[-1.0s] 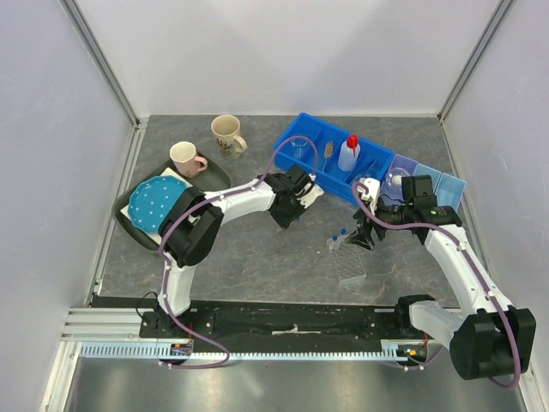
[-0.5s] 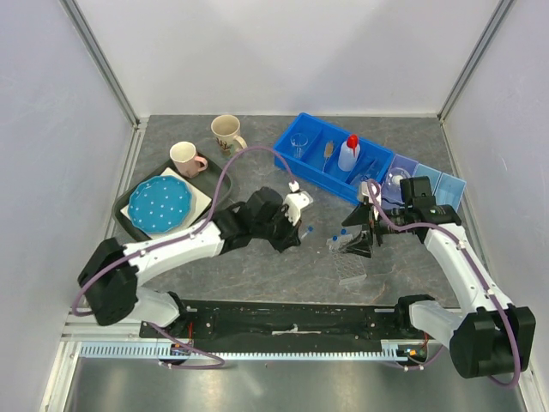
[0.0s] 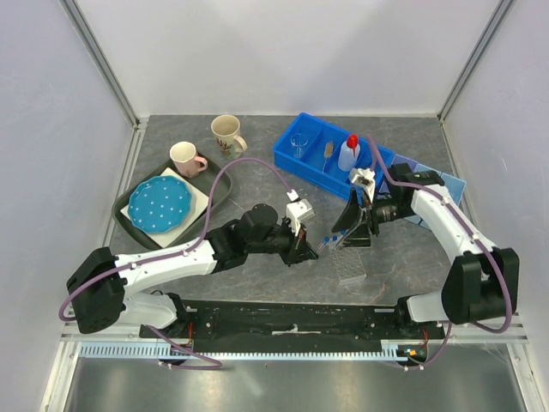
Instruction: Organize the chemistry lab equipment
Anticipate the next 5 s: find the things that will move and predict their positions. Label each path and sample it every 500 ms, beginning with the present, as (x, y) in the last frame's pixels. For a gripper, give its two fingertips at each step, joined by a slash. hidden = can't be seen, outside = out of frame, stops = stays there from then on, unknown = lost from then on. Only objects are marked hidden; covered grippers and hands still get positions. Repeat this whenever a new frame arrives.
blue-capped test tube: (322, 245) (325, 247) (328, 248) (327, 247) (326, 245) (326, 243) (326, 243) (336, 235) (352, 225) stops
robot's left gripper: (317, 254)/(317, 254) (325, 255)/(325, 255) (327, 255)/(327, 255) (328, 254)/(328, 254) (327, 251)/(327, 251) (325, 254)/(325, 254) (324, 252)/(324, 252) (297, 239)/(313, 256) (239, 209)/(265, 226) (230, 218)/(255, 236) (230, 219)/(255, 237)
robot's right gripper: (336, 245)/(331, 230) (331, 252)/(325, 241) (329, 249)/(326, 241) (324, 254)/(324, 244) (321, 246)/(322, 237) (323, 242)/(324, 234) (323, 240)/(323, 239) (336, 231)/(337, 229) (353, 221)/(354, 219) stops

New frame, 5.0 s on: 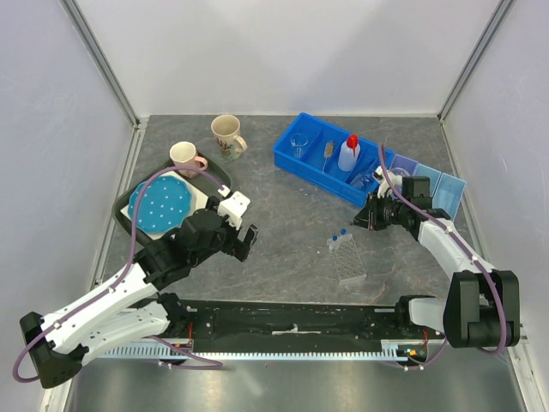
blue-capped test tube: (353, 224) (353, 225) (353, 225) (353, 227) (351, 231) (348, 234) stops
robot's left gripper: (230, 219)/(255, 237) (230, 219)/(255, 237) (230, 219)/(255, 237) (230, 219)/(255, 238) (230, 219)/(255, 238) (231, 219)/(255, 238) (231, 219)/(255, 238) (231, 219)/(255, 238) (224, 212)/(250, 228) (209, 174)/(235, 187) (201, 192)/(227, 206)
robot's right gripper: (351, 222)/(353, 222) (351, 223)/(353, 223) (352, 221)/(354, 221) (351, 224)/(354, 224) (349, 227)/(352, 227) (343, 229)/(348, 228) (342, 228)/(349, 226) (340, 229)/(346, 226) (357, 193)/(379, 179) (403, 153)/(439, 153) (410, 158)/(448, 161)

